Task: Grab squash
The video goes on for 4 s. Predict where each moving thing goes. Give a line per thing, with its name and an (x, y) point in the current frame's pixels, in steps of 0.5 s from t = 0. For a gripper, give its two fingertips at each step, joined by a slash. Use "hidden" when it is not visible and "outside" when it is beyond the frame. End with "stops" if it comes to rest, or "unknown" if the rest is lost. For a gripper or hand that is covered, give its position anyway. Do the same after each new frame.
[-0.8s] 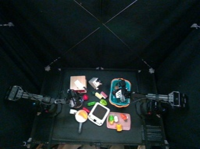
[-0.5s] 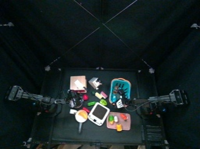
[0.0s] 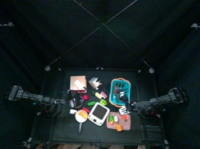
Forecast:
right gripper: (120, 110)/(120, 112) (117, 116)/(119, 120) (116, 120)/(119, 126) (116, 120)/(120, 127) (116, 122)/(121, 128) (116, 123)/(120, 129) (116, 125)/(120, 130) stops

